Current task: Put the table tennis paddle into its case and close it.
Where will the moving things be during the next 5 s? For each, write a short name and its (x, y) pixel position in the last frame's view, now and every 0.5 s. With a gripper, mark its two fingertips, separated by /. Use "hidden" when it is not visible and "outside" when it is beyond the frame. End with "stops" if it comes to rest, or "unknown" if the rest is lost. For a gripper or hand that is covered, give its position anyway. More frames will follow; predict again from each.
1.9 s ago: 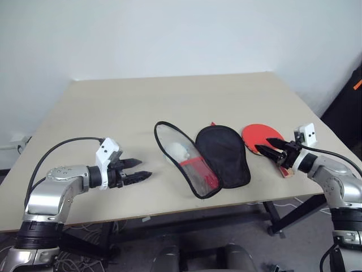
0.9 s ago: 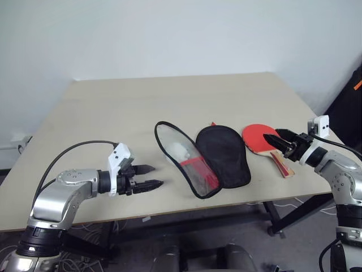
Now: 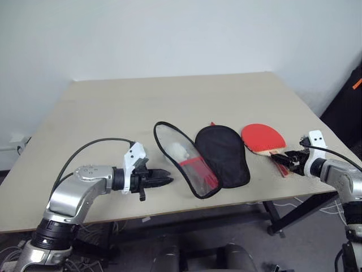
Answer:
red table tennis paddle: (266, 146) (266, 146) (254, 141) (233, 134) (222, 140) (223, 149) (224, 149) stops
red and black paddle case: (204, 159) (204, 159) (204, 159) (204, 159) (203, 159) (203, 159) (203, 159) (215, 153) (224, 154) stops
left gripper: (174, 180)/(171, 173) (171, 179)/(168, 172) (172, 174)/(169, 168) (173, 171)/(171, 165) (174, 168)/(171, 163) (173, 168)/(171, 163) (173, 168)/(171, 163) (199, 156)/(197, 151) (221, 150)/(216, 144) (224, 158)/(214, 151) (223, 159)/(219, 156)
right gripper: (270, 156)/(284, 152) (271, 159)/(282, 157) (260, 156)/(267, 154) (239, 151)/(246, 148) (227, 156)/(234, 153) (227, 164)/(235, 159) (219, 157)/(234, 153) (280, 75)/(285, 68) (278, 84)/(279, 77) (263, 100)/(264, 93) (262, 103)/(262, 96)

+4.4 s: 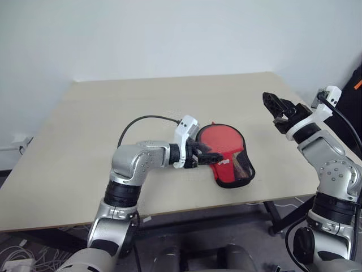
red table tennis paddle: (226, 148) (226, 148) (228, 149) (230, 149) (232, 149) (232, 149) (232, 150) stops
red and black paddle case: (226, 154) (226, 155) (227, 155) (230, 154) (232, 154) (232, 155) (232, 156) (231, 157) (232, 157) (233, 157) (235, 157)
left gripper: (223, 158)/(212, 149) (224, 160)/(219, 157) (220, 156)/(216, 153) (224, 154)/(219, 151) (228, 156)/(223, 154) (226, 164)/(223, 162) (218, 172)/(215, 169) (219, 167)/(210, 172) (226, 158)/(211, 171) (234, 157)/(219, 170) (234, 157)/(224, 169)
right gripper: (264, 100)/(264, 92) (262, 103)/(262, 96) (261, 103)/(261, 96) (259, 103)/(259, 97) (257, 103)/(257, 97) (256, 104)/(256, 98) (250, 103)/(261, 104) (247, 102)/(264, 106) stops

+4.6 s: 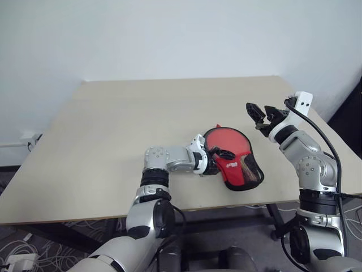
red table tennis paddle: (233, 152) (234, 152) (235, 152) (235, 152) (232, 157) (223, 168) (221, 169) (220, 169) (218, 169) stops
red and black paddle case: (234, 158) (235, 157) (237, 157) (238, 156) (232, 164) (224, 175) (222, 177) (221, 176) (219, 176) stops
blue and white plush zipper charm: hidden hidden hidden hidden (190, 157) (184, 162) (182, 163) (181, 165) (180, 168) (177, 170) (179, 174)
left gripper: (235, 156)/(221, 170) (233, 157)/(224, 169) (231, 158)/(228, 168) (228, 158)/(232, 167) (222, 173)/(221, 177) (209, 185)/(207, 189) (208, 185)/(204, 189) (204, 171)/(194, 175) (189, 126)/(186, 123) (182, 160)/(173, 152) (182, 173)/(173, 163)
right gripper: (247, 103)/(265, 106) (247, 104)/(265, 107) (247, 106)/(266, 109) (248, 106)/(266, 110) (246, 109)/(264, 113) (242, 110)/(260, 113) (240, 111)/(259, 113) (235, 117)/(252, 118) (212, 148)/(225, 144) (217, 152)/(217, 146) (210, 158)/(210, 151)

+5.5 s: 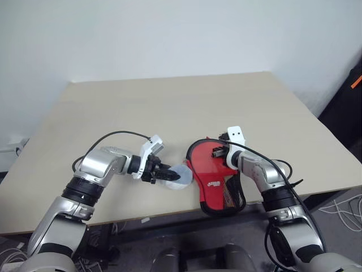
red table tennis paddle: (215, 169) (212, 169) (209, 168) (206, 167) stops
red and black paddle case: (216, 176) (212, 176) (209, 175) (205, 174) (205, 173) stops
blue and white plush zipper charm: (178, 176) (175, 164) (172, 151) (170, 141) (171, 138) (172, 136) (174, 135) (176, 138) stops
left gripper: (180, 177)/(172, 168) (176, 165)/(172, 156) (171, 154)/(171, 145) (168, 144)/(170, 135) (169, 143)/(171, 133) (169, 142)/(172, 131) (171, 142)/(175, 131) (170, 145)/(178, 134) stops
right gripper: (212, 155)/(213, 149) (209, 158)/(210, 151) (206, 160)/(207, 153) (203, 162)/(204, 156) (205, 161)/(207, 156) (208, 159)/(209, 156) (212, 162)/(213, 159) (214, 174)/(215, 171) (215, 185)/(216, 182) (210, 193)/(212, 189) (208, 196)/(209, 192)

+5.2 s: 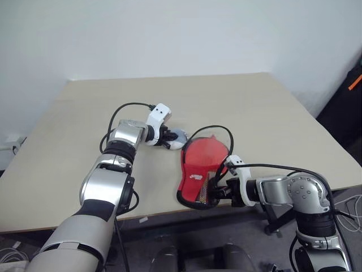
red table tennis paddle: (205, 165) (206, 168) (214, 171) (217, 180) (216, 182) (212, 178) stops
red and black paddle case: (204, 169) (206, 173) (215, 173) (218, 184) (218, 187) (213, 184) (212, 185) stops
blue and white plush zipper charm: (176, 139) (176, 139) (176, 140) (177, 143) (177, 143) (176, 143) (176, 143) (176, 143) (177, 143) (181, 142) (187, 139)
left gripper: (170, 147)/(178, 137) (170, 147)/(178, 137) (170, 147)/(178, 137) (168, 150)/(178, 140) (168, 151)/(178, 141) (166, 151)/(177, 140) (166, 151)/(177, 140) (167, 151)/(178, 140) (168, 151)/(179, 140) (174, 149)/(183, 139) (184, 146)/(190, 135)
right gripper: (209, 196)/(210, 192) (213, 199)/(214, 194) (226, 201)/(227, 196) (234, 211)/(234, 205) (235, 214)/(235, 208) (231, 204)/(233, 197) (229, 186)/(231, 176) (199, 160)/(205, 153) (198, 169)/(206, 162) stops

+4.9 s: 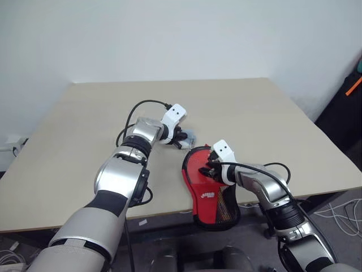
blue and white plush zipper charm: (185, 139) (197, 136) (210, 137) (203, 135) (203, 135) (203, 134) (201, 134) (202, 134) (205, 132) (213, 130) (232, 130)
left gripper: (181, 147)/(187, 135) (197, 144)/(201, 133) (211, 145)/(216, 135) (240, 137)/(228, 127) (223, 152)/(214, 141) (207, 167)/(200, 155) (219, 181)/(211, 168) (219, 181)/(211, 168) (219, 181)/(209, 168) (220, 180)/(211, 167) (222, 180)/(213, 166)
right gripper: (199, 170)/(206, 164) (199, 170)/(207, 164) (200, 171)/(207, 164) (198, 170)/(206, 164) (203, 158)/(214, 152) (208, 147)/(222, 139) (200, 133)/(206, 136) (196, 137)/(202, 132) (201, 139)/(205, 129) (206, 139)/(213, 128) (223, 138)/(232, 130)

